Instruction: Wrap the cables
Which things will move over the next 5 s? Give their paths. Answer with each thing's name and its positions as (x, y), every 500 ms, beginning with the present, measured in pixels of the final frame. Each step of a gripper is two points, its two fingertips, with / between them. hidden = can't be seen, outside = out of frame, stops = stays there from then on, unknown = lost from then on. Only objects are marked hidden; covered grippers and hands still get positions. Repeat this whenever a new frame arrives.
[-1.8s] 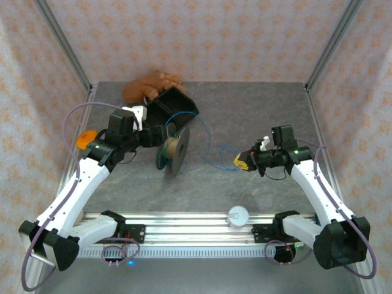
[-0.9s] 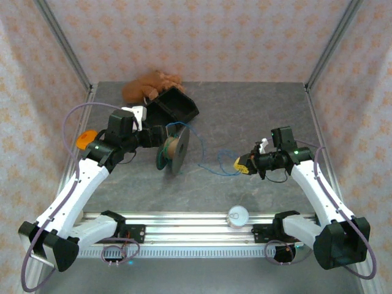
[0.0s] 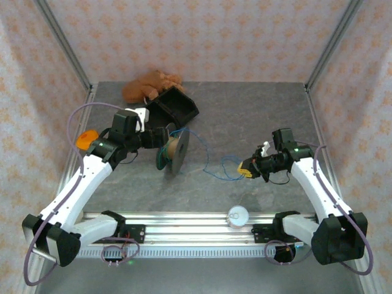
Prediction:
dark grey cable spool: (173, 149) (173, 148) (173, 148) (173, 147) (173, 146) (173, 145) (173, 140) (171, 128) (167, 114) (170, 111) (177, 116)
blue cable: (211, 158) (210, 156) (210, 154) (209, 153) (209, 152) (210, 149) (211, 139) (211, 137) (210, 143) (207, 139) (203, 127)
robot's left gripper: (143, 134)/(165, 134) (149, 137)/(170, 139) (156, 134)/(170, 137) (160, 134)/(169, 136) (164, 134)/(169, 135) (166, 135)/(167, 135) (164, 129)/(164, 129) (156, 118)/(157, 118) (152, 104)/(153, 104) (144, 100)/(145, 100) (155, 102)/(156, 102)
robot's right gripper: (239, 171)/(239, 171) (238, 169)/(238, 169) (238, 166)/(238, 166) (237, 165)/(237, 165) (236, 164)/(236, 164) (236, 164)/(236, 164) (245, 145)/(245, 145) (243, 146)/(243, 146) (238, 157)/(238, 157) (221, 156)/(221, 156) (204, 145)/(204, 145)

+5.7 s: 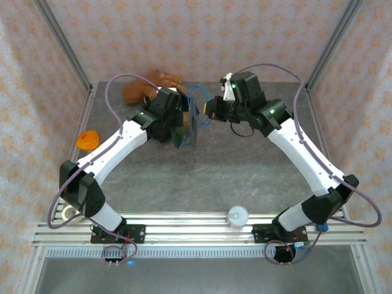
dark grey cable spool: (186, 122) (193, 130) (195, 137) (195, 138) (193, 135) (191, 132) (191, 132) (192, 132) (192, 133) (193, 133) (185, 128)
blue cable: (197, 110) (206, 101) (217, 102) (214, 115) (212, 111) (210, 108) (209, 106) (208, 105) (208, 106) (208, 106) (213, 105)
robot's left gripper: (174, 114)/(175, 114) (184, 122)/(185, 122) (188, 127)/(188, 127) (185, 127)/(186, 127) (182, 121)/(183, 121) (179, 120)/(180, 121) (180, 120)/(181, 120) (181, 120)/(182, 120) (182, 120)/(183, 120) (182, 121)/(183, 121) (169, 114)/(170, 114)
robot's right gripper: (206, 110)/(206, 110) (219, 93)/(219, 93) (232, 94)/(232, 94) (230, 112)/(230, 112) (227, 106)/(230, 111) (235, 100)/(240, 106) (241, 110)/(245, 113) (227, 98)/(229, 101) (225, 95)/(225, 97) (224, 95)/(224, 95) (236, 94)/(236, 94)

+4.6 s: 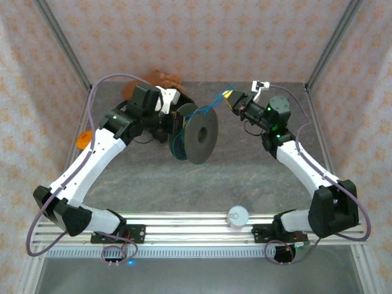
dark grey cable spool: (193, 133) (183, 128) (184, 128) (182, 118) (167, 100) (162, 98) (164, 105) (166, 112) (166, 117) (166, 120) (165, 120)
blue cable: (208, 107) (215, 104) (223, 104) (224, 111) (213, 121) (205, 127) (202, 132) (200, 136) (196, 136) stops
robot's left gripper: (182, 121)/(183, 121) (167, 113)/(168, 113) (171, 118)/(171, 118) (175, 114)/(175, 114) (145, 95)/(145, 95) (139, 94)/(139, 93) (137, 92)/(137, 92) (148, 110)/(148, 110) (149, 116)/(150, 115) stops
robot's right gripper: (224, 94)/(224, 94) (243, 94)/(243, 94) (255, 102)/(255, 102) (250, 113)/(250, 113) (228, 129)/(228, 129) (227, 134)/(227, 134) (227, 136)/(227, 136) (216, 142)/(218, 143) (202, 140)/(210, 142) (201, 135)/(207, 139) (194, 131)/(197, 136)

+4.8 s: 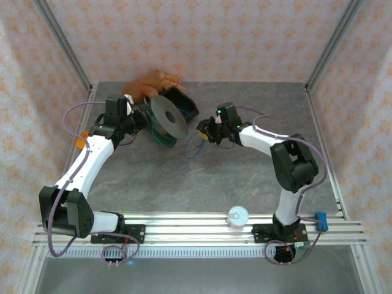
dark grey cable spool: (165, 120) (165, 121) (163, 116) (162, 113) (163, 111) (164, 109) (171, 114) (184, 122) (189, 134) (185, 132) (177, 116)
blue cable: (194, 135) (192, 135) (191, 139) (186, 140) (176, 139) (165, 138) (164, 123) (191, 89) (212, 81) (212, 91) (207, 98)
robot's left gripper: (148, 117)/(149, 117) (148, 118)/(149, 118) (148, 117)/(148, 117) (141, 102)/(141, 101) (139, 100)/(140, 99) (141, 101)/(142, 100) (161, 105)/(162, 105) (170, 117)/(171, 117) (183, 124)/(184, 125) (173, 124)/(174, 124) (159, 109)/(159, 109)
robot's right gripper: (197, 130)/(201, 134) (193, 132)/(197, 137) (193, 134)/(193, 134) (182, 145)/(182, 145) (170, 150)/(170, 150) (154, 143)/(154, 143) (147, 104)/(147, 104) (208, 53)/(208, 53) (233, 36)/(233, 36) (252, 56)/(252, 56) (244, 93)/(244, 93)

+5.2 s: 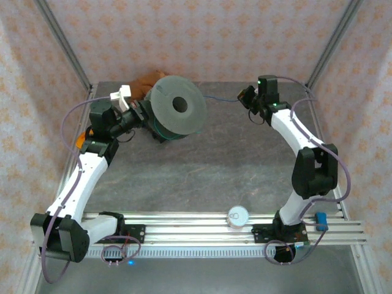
dark grey cable spool: (175, 109) (161, 104) (151, 101) (162, 106) (172, 110) (183, 118) (186, 129) (186, 135) (189, 139) (188, 138) (183, 130)
blue cable: (205, 99) (192, 104) (182, 107) (184, 105) (186, 104) (190, 106) (190, 115) (190, 121) (189, 127) (188, 132) (185, 136)
robot's left gripper: (156, 103)/(156, 103) (141, 105)/(141, 104) (124, 104)/(124, 103) (131, 100)/(131, 99) (157, 103)/(158, 103) (174, 110)/(175, 110) (178, 120)/(179, 120) (181, 126)/(182, 126) (183, 127)/(184, 127) (185, 133)/(186, 134) (183, 134)/(184, 135)
robot's right gripper: (241, 96)/(241, 96) (232, 101)/(232, 101) (209, 112)/(209, 112) (179, 127)/(179, 127) (177, 115)/(177, 115) (191, 99)/(191, 99) (192, 106)/(192, 106) (194, 111)/(194, 111) (198, 112)/(198, 112) (200, 104)/(203, 106) (203, 97)/(209, 100)

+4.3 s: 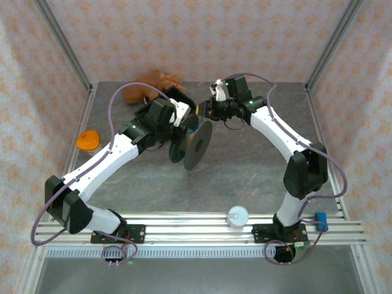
dark grey cable spool: (190, 142) (185, 133) (180, 124) (177, 116) (176, 116) (176, 117) (180, 126) (184, 135) (186, 133) (184, 122) (183, 119)
blue cable: (189, 130) (186, 134) (184, 139) (183, 142) (183, 143) (183, 143) (184, 128) (189, 121) (194, 122) (191, 121) (190, 121)
robot's left gripper: (184, 129)/(185, 130) (184, 135)/(185, 136) (178, 128)/(179, 128) (165, 105)/(166, 105) (163, 105)/(164, 105) (163, 106)/(164, 106) (163, 116)/(164, 116) (176, 123)/(177, 123) (177, 120)/(178, 120) (168, 115)/(169, 114) (167, 111)/(167, 111)
robot's right gripper: (197, 113)/(199, 113) (200, 98)/(203, 101) (210, 113)/(217, 116) (201, 152)/(207, 149) (195, 163)/(200, 158) (197, 163)/(197, 163) (187, 139)/(187, 139) (201, 102)/(201, 102) (217, 110)/(217, 110) (212, 119)/(212, 119) (215, 117)/(215, 117)

